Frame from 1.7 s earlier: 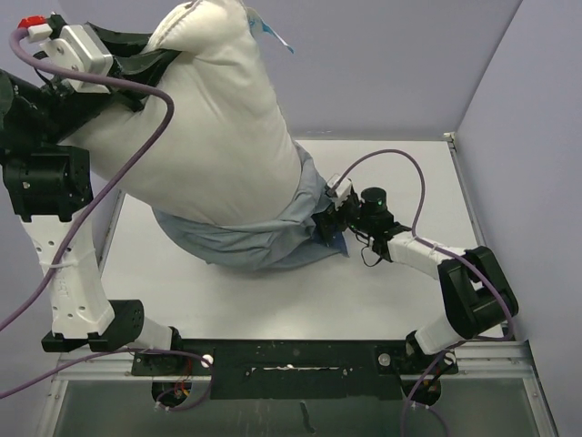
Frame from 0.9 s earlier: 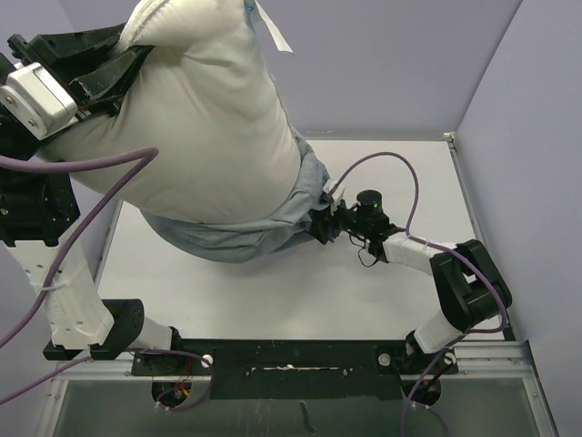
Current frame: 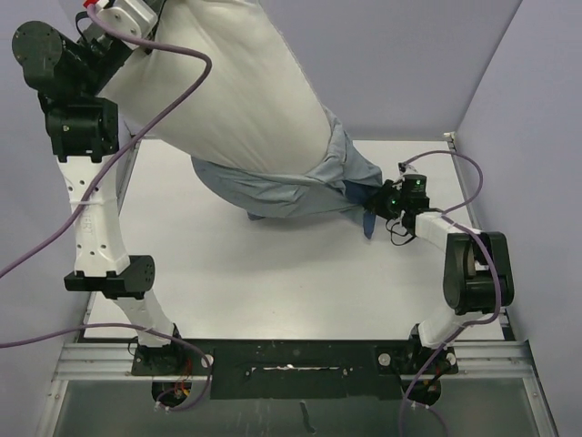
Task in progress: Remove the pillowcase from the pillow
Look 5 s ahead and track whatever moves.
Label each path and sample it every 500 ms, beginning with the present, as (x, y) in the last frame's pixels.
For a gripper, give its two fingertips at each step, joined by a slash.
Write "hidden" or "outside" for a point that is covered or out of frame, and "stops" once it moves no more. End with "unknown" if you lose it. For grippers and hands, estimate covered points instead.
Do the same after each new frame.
white pillow: (236, 108) (260, 146) (282, 178) (282, 178) (282, 178) (278, 177) (273, 176) (260, 172) (253, 175) (245, 181) (240, 184)
blue-grey pillowcase: (298, 181) (319, 193) (336, 204) (336, 204) (336, 204) (329, 202) (320, 199) (303, 188) (303, 194) (305, 205) (306, 210)
robot's left gripper: outside outside (196, 135)/(212, 166) (197, 155)/(211, 180) (206, 163)/(217, 190) (214, 170)/(215, 171) (196, 170)/(197, 171) (174, 169)/(175, 170) (168, 169)/(169, 170) (155, 172)/(156, 173) (149, 172)/(151, 173)
robot's right gripper: (367, 206)/(368, 207) (409, 234)/(410, 235) (389, 195)/(418, 205) (372, 204)/(406, 206) (333, 259)/(366, 251) (328, 290)/(358, 279) (339, 280)/(344, 277) (354, 257)/(356, 257) (392, 256)/(393, 257) (414, 252)/(420, 257) (368, 205)/(399, 205)

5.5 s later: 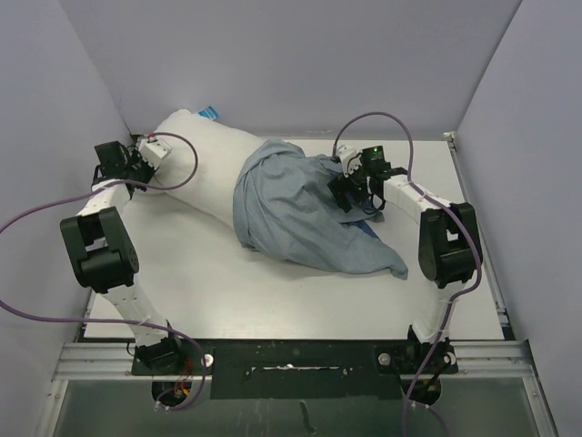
white pillow: (240, 184) (240, 184) (238, 184) (236, 185) (234, 187) (228, 194) (223, 200) (279, 199) (282, 209) (272, 217) (276, 221)
blue-grey pillowcase: (308, 211) (309, 210) (314, 210) (319, 209) (332, 209) (366, 210) (397, 211) (414, 216) (434, 209) stops
robot's left gripper: (150, 172)/(151, 173) (149, 174)/(150, 175) (144, 176)/(145, 177) (144, 176)/(145, 177) (144, 175)/(145, 176) (133, 172)/(134, 173) (127, 174)/(128, 175) (192, 165)/(193, 165) (189, 178)/(194, 181) (160, 161)/(185, 172) (179, 214)/(202, 216)
robot's right gripper: (338, 206)/(359, 188) (365, 189)/(366, 189) (409, 181)/(428, 186) (286, 260)/(298, 234) (301, 245)/(301, 244) (410, 208)/(412, 208) (467, 205)/(469, 207) (376, 204)/(398, 210) (376, 205)/(406, 210) (381, 214)/(413, 219) (411, 229)/(442, 242)

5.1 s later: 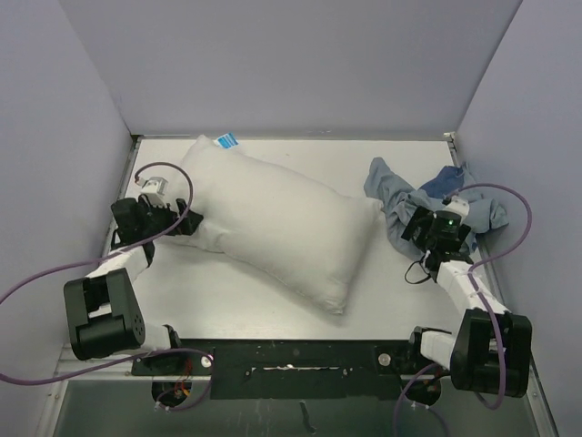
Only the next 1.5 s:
robot's right gripper: (411, 229)/(441, 242) (403, 226)/(434, 233) (385, 216)/(415, 216) (384, 221)/(414, 220)

